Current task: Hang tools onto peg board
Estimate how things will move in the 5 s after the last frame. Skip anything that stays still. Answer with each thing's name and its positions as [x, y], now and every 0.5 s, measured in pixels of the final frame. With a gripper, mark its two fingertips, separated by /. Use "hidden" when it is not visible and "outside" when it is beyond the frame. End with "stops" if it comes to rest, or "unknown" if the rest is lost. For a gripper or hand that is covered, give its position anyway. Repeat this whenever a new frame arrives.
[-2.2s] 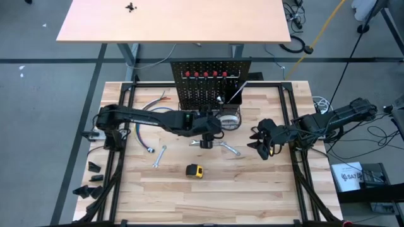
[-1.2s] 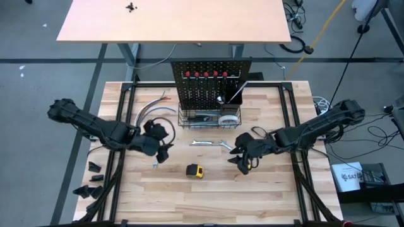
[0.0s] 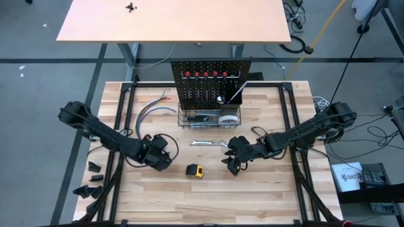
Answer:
small silver combination wrench: hidden [160, 156] [160, 156] [160, 156] hidden [172, 154] stops
robot's left gripper: [163, 146]/[170, 153] [162, 146]/[168, 153] [163, 145]/[169, 151] [168, 146]/[169, 147] [172, 149]/[172, 149] [165, 148]/[165, 148] [155, 144]/[155, 144] stops
robot's right gripper: [222, 161]/[225, 154] [219, 159]/[223, 152] [220, 159]/[223, 153] [220, 159]/[223, 153] [219, 159]/[222, 153] [199, 155]/[201, 149] [177, 156]/[177, 156] [172, 156]/[172, 156] [177, 157]/[177, 157] [179, 161]/[179, 161] [179, 161]/[179, 161]

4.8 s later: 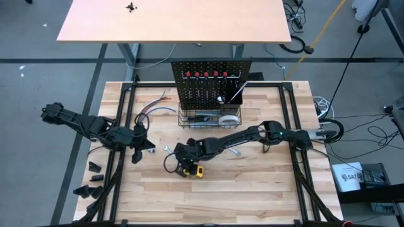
robot's left gripper: [155, 147]/[155, 147] [155, 147]/[155, 147] [155, 147]/[155, 147] [156, 146]/[156, 146] [156, 146]/[156, 146] [156, 146]/[156, 146] [156, 147]/[156, 147] [158, 146]/[158, 146] [166, 146]/[166, 146] [182, 145]/[182, 145] [187, 142]/[187, 142]
robot's right gripper: [179, 161]/[179, 161] [176, 159]/[176, 159] [181, 161]/[182, 158] [189, 176]/[192, 162] [189, 177]/[192, 162] [191, 178]/[194, 164] [195, 173]/[198, 163] [217, 168]/[220, 156] [252, 173]/[258, 165] [255, 168]/[262, 161] [257, 172]/[262, 162]

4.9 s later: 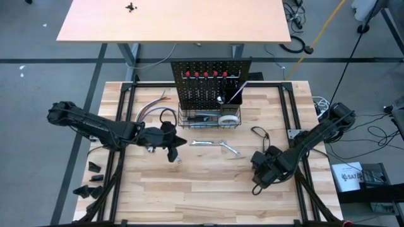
robot's left gripper: [187, 142]/[187, 142] [187, 144]/[187, 144] [182, 150]/[182, 150] [170, 151]/[170, 151] [168, 150]/[168, 150] [163, 139]/[163, 139] [163, 139]/[164, 140] [163, 139]/[165, 143] [167, 144]/[168, 148] [168, 154]/[166, 158] [167, 153]/[165, 157]
robot's right gripper: [257, 171]/[262, 162] [255, 176]/[262, 164] [246, 159]/[254, 147] [202, 156]/[207, 142] [179, 159]/[180, 147] [169, 157]/[169, 156] [175, 160]/[175, 160] [178, 160]/[178, 160] [180, 162]/[180, 162] stops

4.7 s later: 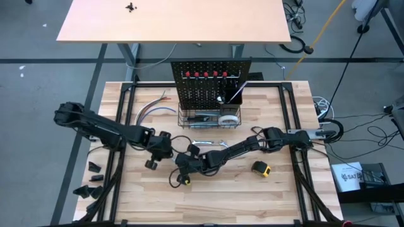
small silver combination wrench: [172, 156] hidden hidden hidden hidden hidden hidden [171, 146] [160, 112] [171, 109] [183, 115]
robot's left gripper: [168, 154]/[166, 158] [168, 150]/[165, 154] [172, 151]/[170, 154] [171, 154]/[168, 157] [169, 155]/[167, 157] [169, 156]/[168, 156] [171, 155]/[170, 156] [174, 156]/[174, 157] [166, 119]/[166, 120] [178, 116]/[178, 116] [187, 122]/[186, 122]
robot's right gripper: [181, 165]/[181, 165] [180, 166]/[180, 166] [180, 166]/[180, 166] [180, 166]/[180, 166] [180, 168]/[180, 168] [181, 167]/[181, 165] [192, 158]/[193, 150] [213, 143]/[215, 135] [208, 133]/[210, 122] [196, 125]/[193, 124] [188, 117]/[185, 117]

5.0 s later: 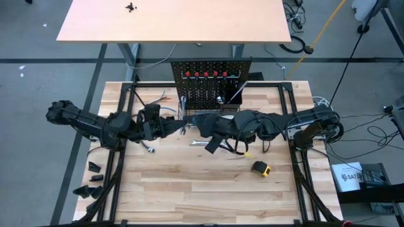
small silver combination wrench: [183, 115] [184, 117] [185, 119] [193, 116] [211, 107] [241, 109] [238, 100] [234, 98] stops
robot's left gripper: [187, 122]/[186, 122] [189, 125]/[189, 125] [189, 126]/[189, 126] [189, 124]/[186, 126] [169, 108]/[167, 112] [152, 95]/[151, 101] [152, 93]/[152, 99] [153, 93]/[152, 99] [153, 93]/[152, 99] [153, 93]/[152, 99] [157, 105]/[155, 113]
robot's right gripper: [188, 117]/[185, 117] [187, 114]/[184, 114] [184, 118]/[182, 118] [184, 113]/[183, 113] [206, 103]/[206, 102] [238, 110]/[238, 109] [237, 95]/[237, 95] [233, 91]/[234, 90] [232, 94]/[233, 92] [230, 95]/[236, 90] [222, 108]/[228, 96]

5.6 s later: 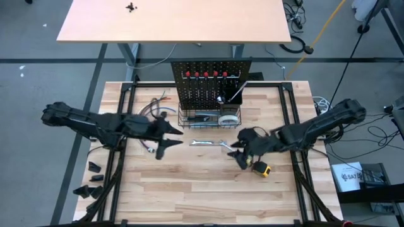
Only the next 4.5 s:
silver combination wrench: [230, 148] [230, 148] [230, 148] [230, 148] [229, 156] [219, 161] [218, 164] stops
robot's left gripper: [182, 134]/[182, 142] [201, 142]/[201, 150] [203, 142]/[203, 150] [199, 143]/[200, 150] [199, 143]/[200, 150] [198, 146]/[199, 154] [199, 156]/[199, 163] [208, 162]/[206, 169] [210, 161]/[208, 168] [215, 158]/[213, 165]
robot's right gripper: [227, 153]/[230, 146] [229, 157]/[234, 151] [230, 153]/[235, 146] [231, 154]/[234, 147] [234, 160]/[234, 159] [224, 163]/[224, 163] [224, 163]/[224, 163] [219, 166]/[219, 165] [219, 168]/[220, 164] [221, 168]/[223, 164]

